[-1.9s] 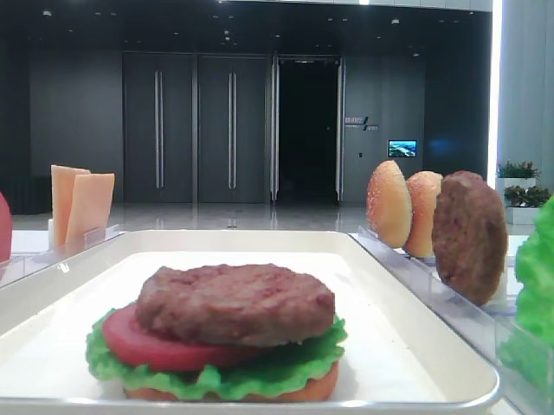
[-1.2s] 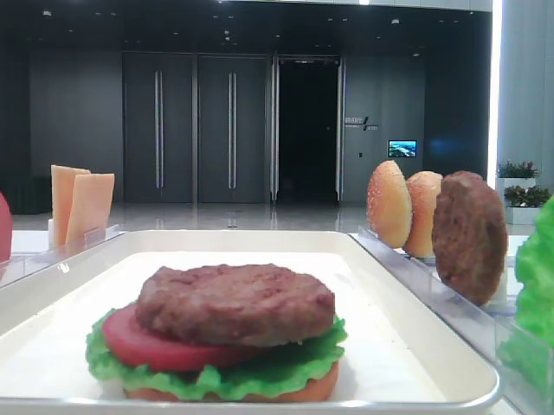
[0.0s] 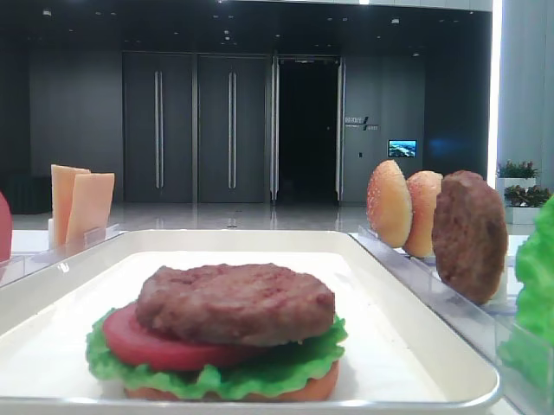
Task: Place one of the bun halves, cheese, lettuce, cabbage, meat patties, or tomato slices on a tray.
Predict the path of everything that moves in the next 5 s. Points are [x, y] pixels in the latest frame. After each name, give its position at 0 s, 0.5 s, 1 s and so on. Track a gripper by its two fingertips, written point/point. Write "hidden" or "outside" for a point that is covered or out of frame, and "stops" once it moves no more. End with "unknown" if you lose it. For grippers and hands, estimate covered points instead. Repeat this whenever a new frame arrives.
robot's left gripper: outside outside outside outside outside/[2, 130] outside/[34, 145] [4, 156]/[50, 155] [74, 153]/[119, 151] [82, 151]/[127, 151] [86, 188]/[130, 189] [88, 202]/[122, 204]

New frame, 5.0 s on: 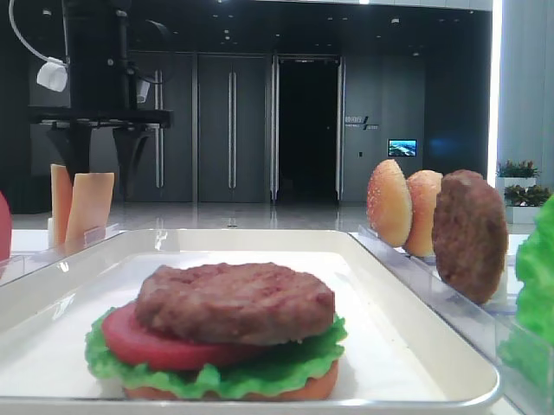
orange cheese slice: [89, 214] [88, 210] [85, 203] [113, 162] [171, 115] [218, 101] [245, 94] [246, 99] [247, 126] [239, 156] [229, 182]
robot's left gripper: [87, 202]/[124, 204] [93, 203]/[97, 203] [88, 200]/[92, 201] [115, 149]/[119, 148] [174, 103]/[178, 102] [219, 90]/[223, 89] [240, 74]/[245, 71] [255, 72]/[260, 68] [259, 83]/[264, 77] [244, 118]/[249, 112] [227, 147]/[232, 141]

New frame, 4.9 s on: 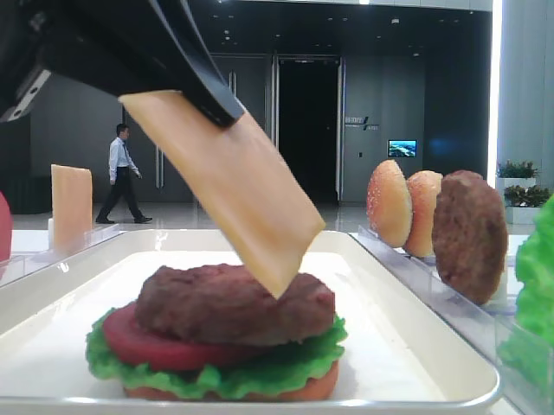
orange cheese slice: [228, 182] [233, 179] [233, 191] [226, 229] [208, 249] [203, 264] [198, 278] stops
robot's left gripper: [227, 147]/[232, 141] [230, 144]/[235, 139] [231, 162]/[236, 156] [226, 189]/[233, 182] [187, 223]/[241, 176] [140, 252]/[198, 215] [128, 193]/[179, 172] [36, 127]/[80, 118] outside outside outside

